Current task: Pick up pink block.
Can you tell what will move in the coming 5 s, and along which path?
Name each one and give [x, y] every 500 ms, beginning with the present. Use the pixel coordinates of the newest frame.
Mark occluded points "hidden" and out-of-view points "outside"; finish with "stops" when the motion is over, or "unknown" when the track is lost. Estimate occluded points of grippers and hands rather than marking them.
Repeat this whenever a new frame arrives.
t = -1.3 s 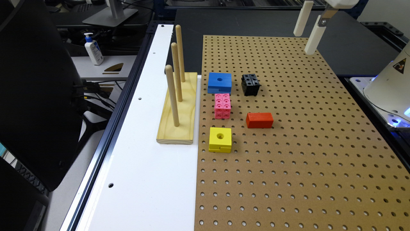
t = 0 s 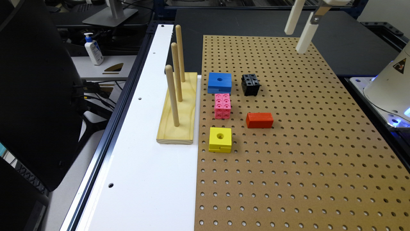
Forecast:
gripper: [294, 38] [272, 42] [256, 46] [243, 53] [240, 57] [236, 73] [233, 83] [232, 92] [230, 90] [228, 96] [222, 105]

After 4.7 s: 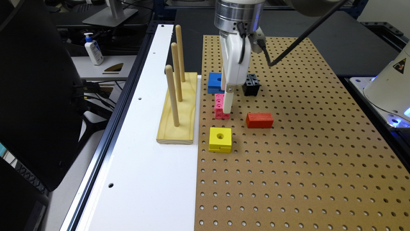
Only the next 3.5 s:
pink block: [222, 106] [222, 106] [223, 107] [223, 103] [223, 99] [224, 86] [225, 78] [231, 57]
gripper: [227, 96] [220, 106] [221, 107] [221, 108] [220, 100] [221, 88] [223, 81] [228, 61]

